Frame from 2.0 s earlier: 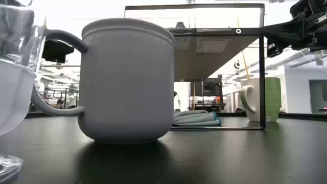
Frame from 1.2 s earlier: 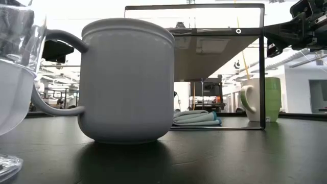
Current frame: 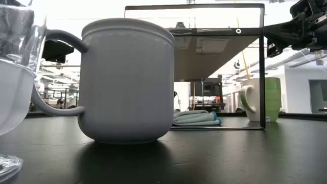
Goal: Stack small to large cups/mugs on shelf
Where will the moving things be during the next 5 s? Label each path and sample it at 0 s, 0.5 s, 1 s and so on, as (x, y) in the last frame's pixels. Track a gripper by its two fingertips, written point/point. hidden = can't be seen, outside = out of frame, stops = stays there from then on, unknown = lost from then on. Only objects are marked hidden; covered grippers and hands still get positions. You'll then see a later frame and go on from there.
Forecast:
left gripper: (73, 50)/(64, 61) (73, 50)/(64, 61) (73, 50)/(64, 61) (73, 50)/(64, 61) (73, 50)/(64, 61) (73, 50)/(64, 61) (73, 43)/(64, 59) (73, 32)/(64, 55) (62, 9)/(66, 39) (67, 5)/(72, 30) (76, 2)/(80, 19)

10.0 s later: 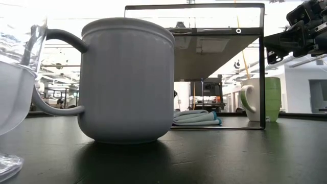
clear footed glass cup: (11, 84) (11, 84) (11, 84) (13, 84) (14, 84) (16, 84) (16, 84) (19, 85) (23, 85) (27, 86) (64, 45)

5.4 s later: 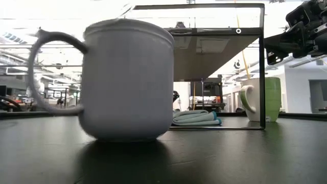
clear footed glass cup: (100, 4) hidden hidden hidden hidden hidden hidden hidden hidden hidden (144, 6)

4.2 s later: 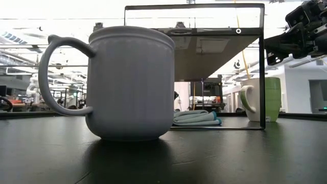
clear footed glass cup: hidden hidden (144, 6) (144, 7) (144, 9) (143, 10) (142, 11) stops

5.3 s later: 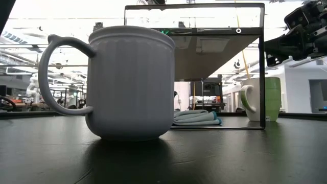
left gripper: (142, 3)/(163, 8) outside outside outside outside outside outside (74, 17)/(61, 36) (61, 32)/(58, 56) (49, 31)/(58, 59) (58, 16)/(72, 40)

